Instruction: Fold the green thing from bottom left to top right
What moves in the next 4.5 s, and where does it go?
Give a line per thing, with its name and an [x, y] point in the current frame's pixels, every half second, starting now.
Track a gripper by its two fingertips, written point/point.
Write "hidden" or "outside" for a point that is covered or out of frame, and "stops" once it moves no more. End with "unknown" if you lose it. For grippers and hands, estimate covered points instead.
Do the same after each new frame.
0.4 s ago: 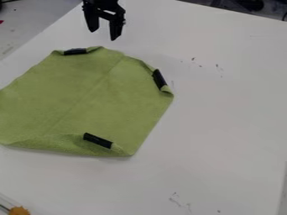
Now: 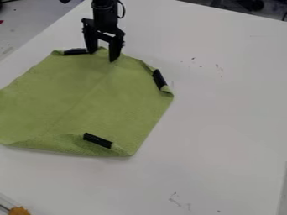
green cloth: [80, 101] [80, 101] [80, 101] [80, 101] [79, 102] [78, 101] [75, 95] [80, 80] [85, 75] [90, 69]
gripper: [92, 53]/[112, 61] [88, 87]/[115, 91] [85, 120]/[119, 120] [82, 148]/[120, 145] [80, 153]/[117, 147] [85, 151]/[110, 147] [91, 137]/[99, 136] [92, 87]/[101, 86] [99, 71]/[112, 71] [106, 55]/[123, 56]

